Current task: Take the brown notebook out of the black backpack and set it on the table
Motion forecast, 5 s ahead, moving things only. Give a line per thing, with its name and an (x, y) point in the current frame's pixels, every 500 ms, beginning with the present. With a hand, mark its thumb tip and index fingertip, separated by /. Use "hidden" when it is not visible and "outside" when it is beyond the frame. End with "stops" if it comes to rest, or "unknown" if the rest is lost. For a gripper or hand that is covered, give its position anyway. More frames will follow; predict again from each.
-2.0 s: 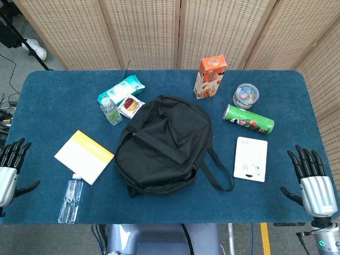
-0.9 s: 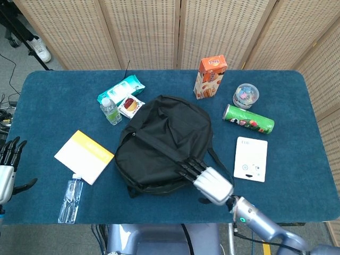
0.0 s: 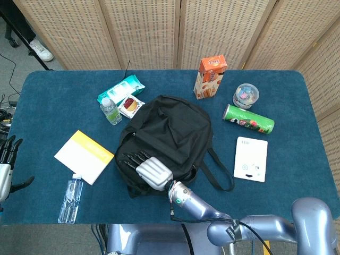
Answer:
left robot hand: (34, 177)/(22, 139) (31, 176)/(18, 138) (31, 176)/(18, 138) (34, 176)/(22, 138) (51, 177)/(46, 140) (91, 176)/(98, 141) (124, 176)/(134, 145) (141, 171)/(157, 143) (154, 171)/(168, 141) (165, 169)/(175, 145) (167, 168)/(177, 143)
right robot hand: (139, 188)/(122, 161) (135, 173)/(121, 152) (141, 166)/(137, 156) (150, 158)/(146, 149) (162, 142)/(158, 132) (170, 137)/(167, 126) (173, 135)/(170, 122) (175, 131)/(171, 118) (179, 131)/(175, 118) (184, 131)/(181, 118) (188, 129)/(184, 117)

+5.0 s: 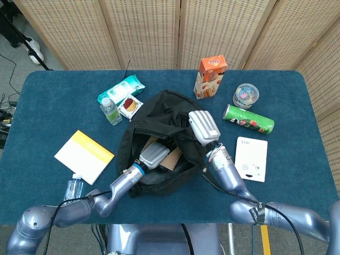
brown spiral notebook: (163, 149) (163, 146) (163, 141) (162, 138) (163, 135) (164, 135) (165, 140) (162, 149) (144, 156) (146, 161) (91, 153)
left robot hand: (167, 168)/(177, 143) (167, 163)/(176, 141) (166, 157)/(176, 139) (166, 151)/(176, 136) (168, 147)/(178, 136) (166, 147)/(176, 140) (162, 152)/(172, 147) (153, 160)/(161, 155) (139, 160)/(147, 154) (118, 157)/(129, 147) (74, 141)/(81, 137)
right robot hand: (188, 129)/(184, 117) (190, 128)/(186, 115) (191, 127)/(188, 115) (192, 127)/(188, 115) (194, 126)/(190, 114) (197, 123)/(194, 111) (201, 121)/(198, 108) (202, 119)/(200, 107) (203, 121)/(201, 109) (202, 124)/(200, 112) (198, 127)/(195, 115)

